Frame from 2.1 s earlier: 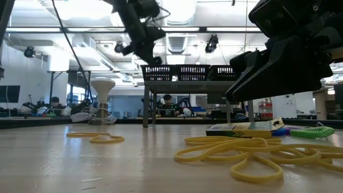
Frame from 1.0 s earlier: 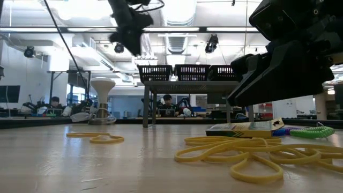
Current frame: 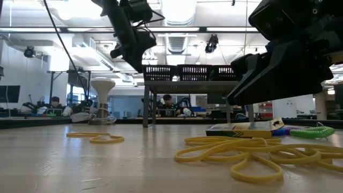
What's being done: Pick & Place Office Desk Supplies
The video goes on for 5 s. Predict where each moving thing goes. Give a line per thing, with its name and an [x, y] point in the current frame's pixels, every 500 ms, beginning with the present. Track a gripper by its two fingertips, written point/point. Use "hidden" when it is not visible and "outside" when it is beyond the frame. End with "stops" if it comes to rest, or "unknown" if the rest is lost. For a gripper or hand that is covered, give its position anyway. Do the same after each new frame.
yellow rubber band: [225, 141] [225, 141] [225, 141] [225, 141] [224, 136] [222, 131] [216, 117] [191, 73] [182, 74] [165, 117] [166, 115]
robot's left gripper: [141, 73]/[141, 73] [143, 73]/[143, 73] [130, 54]/[131, 53] [141, 47]/[141, 46] [158, 78]/[158, 77] [164, 113]/[164, 113] [163, 116]/[163, 116] [162, 117]/[162, 117] [160, 77]/[161, 77] [157, 71]/[160, 72] [158, 100]/[167, 103]
robot's right gripper: [235, 102]/[231, 102] [235, 102]/[231, 102] [233, 101]/[229, 101] [239, 102]/[232, 103] [236, 132]/[225, 130] [236, 142]/[233, 141] [210, 90]/[210, 90] [188, 20]/[188, 20] [184, 43]/[184, 43] [179, 98]/[179, 98] [176, 90]/[176, 90]

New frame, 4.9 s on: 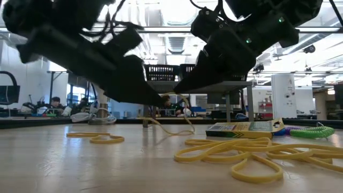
yellow rubber band: [166, 115] [166, 115] [165, 116] [160, 46] hidden hidden hidden hidden hidden hidden hidden
robot's left gripper: [156, 100]/[165, 103] [161, 101]/[167, 103] [165, 105]/[165, 105] [174, 31]/[174, 31] [165, 33]/[165, 33] [158, 60]/[159, 60] [160, 48]/[166, 46] [153, 59]/[160, 53] [158, 53]/[164, 47] [155, 34]/[158, 29] [143, 91]/[146, 88]
robot's right gripper: [176, 91]/[176, 91] [176, 90]/[176, 90] [189, 85]/[189, 85] [239, 85]/[235, 86] [247, 72]/[246, 72] [247, 72]/[246, 72] [246, 72]/[245, 72] [244, 72]/[243, 72] [245, 74]/[244, 74] [245, 74]/[244, 74] [240, 74]/[239, 73]

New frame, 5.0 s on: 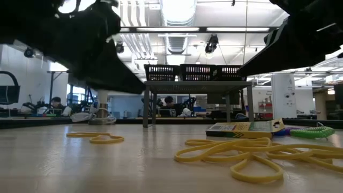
Crayola crayon box: [244, 129] [244, 129] [244, 129] [244, 129] [232, 125] [224, 110] [222, 107] [220, 103] [220, 99] [220, 98] [221, 95]
robot's left gripper: [143, 91]/[146, 88] [150, 111]/[154, 111] [177, 119]/[185, 123] [178, 124]/[186, 129] [185, 117]/[191, 124] [213, 87]/[216, 100] [204, 103]/[209, 116] [208, 101]/[212, 105] stops
robot's right gripper: [240, 74]/[239, 73] [247, 94]/[245, 94] [290, 99]/[273, 94] [287, 134]/[270, 120] [254, 113]/[253, 112] [242, 99]/[242, 99] [230, 87]/[230, 87] [219, 76]/[219, 76] [243, 76]/[236, 75] [237, 92]/[231, 91] [229, 93]/[225, 91]

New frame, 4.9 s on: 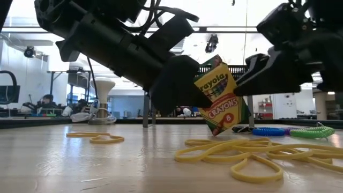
Crayola crayon box: [221, 96] [224, 88] [225, 71] [226, 47] [224, 64] [226, 67] [229, 73] hidden hidden hidden hidden
robot's left gripper: [209, 102]/[211, 104] [209, 99]/[214, 102] [177, 86]/[186, 87] [177, 97]/[185, 98] [177, 97]/[185, 98] [176, 97]/[185, 99] [176, 97]/[184, 99] stops
robot's right gripper: [233, 93]/[228, 92] [225, 90]/[225, 90] [228, 35]/[228, 36] [225, 42]/[226, 43] [222, 58]/[223, 59] [222, 62]/[223, 63] [220, 63]/[224, 68] [231, 59]/[236, 62] [246, 71]/[249, 72] [248, 66]/[251, 68] [259, 54]/[259, 56]

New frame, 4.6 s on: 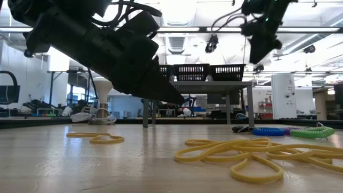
black binder clip: [242, 129] [242, 129] [242, 129] [242, 129] [238, 129] [234, 129] [210, 84] [184, 33] [189, 70] hidden hidden
robot's left gripper: [175, 99]/[183, 101] [175, 99]/[183, 101] [175, 99]/[183, 102] [174, 101]/[182, 104] [173, 102]/[181, 106] [173, 102]/[181, 106] [173, 102]/[181, 106] [174, 101]/[182, 104] [172, 103]/[180, 107] stops
robot's right gripper: [250, 63]/[253, 64] [260, 57]/[260, 60] [252, 93]/[250, 95] [243, 127]/[240, 126] [235, 123]/[233, 122] [238, 135]/[236, 133] [216, 89]/[215, 90] [178, 32]/[178, 33] [187, 70]/[188, 70] [194, 46]/[196, 49] [227, 61]/[223, 65]

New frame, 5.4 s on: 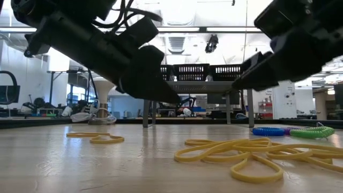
robot's left gripper: [171, 98]/[180, 101] [147, 105]/[150, 103] [97, 117]/[87, 118] [110, 131]/[105, 136] [108, 150]/[108, 150] [138, 52]/[138, 52] [131, 68]/[131, 67] [121, 95]/[111, 96] [118, 126]/[109, 131] [115, 138]/[110, 141] [114, 139]/[114, 139]
robot's right gripper: [242, 83]/[234, 87] [228, 122]/[220, 122] [225, 122]/[218, 122] stops

